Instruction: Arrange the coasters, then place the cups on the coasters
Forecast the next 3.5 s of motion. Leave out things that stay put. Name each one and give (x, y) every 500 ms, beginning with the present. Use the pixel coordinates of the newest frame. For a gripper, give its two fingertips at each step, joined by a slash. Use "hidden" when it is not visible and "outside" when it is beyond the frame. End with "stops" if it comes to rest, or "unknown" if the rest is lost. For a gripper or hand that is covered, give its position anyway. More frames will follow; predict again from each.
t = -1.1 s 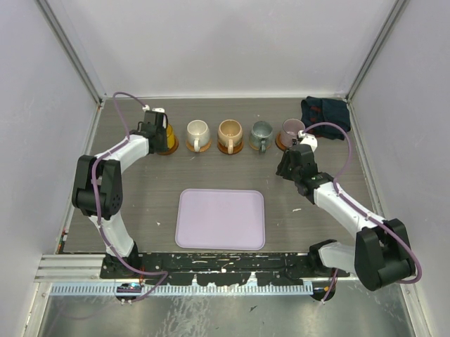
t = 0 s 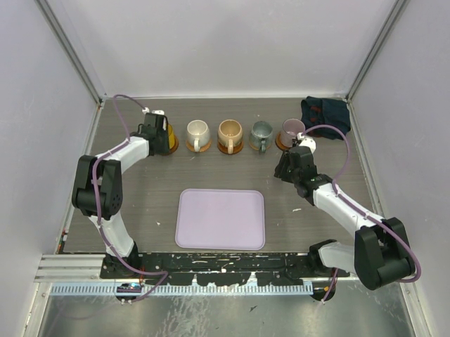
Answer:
robot's left gripper: (158, 151)/(165, 150) (155, 150)/(164, 149) (139, 152)/(160, 149) (125, 166)/(150, 160) (123, 177)/(149, 171) (118, 178)/(144, 171) (110, 187)/(135, 175) (106, 187)/(131, 174)
robot's right gripper: (277, 169)/(286, 171) (277, 170)/(286, 172) (289, 163)/(298, 167) (312, 151)/(325, 159) (333, 150)/(352, 165) (336, 152)/(356, 167) stops

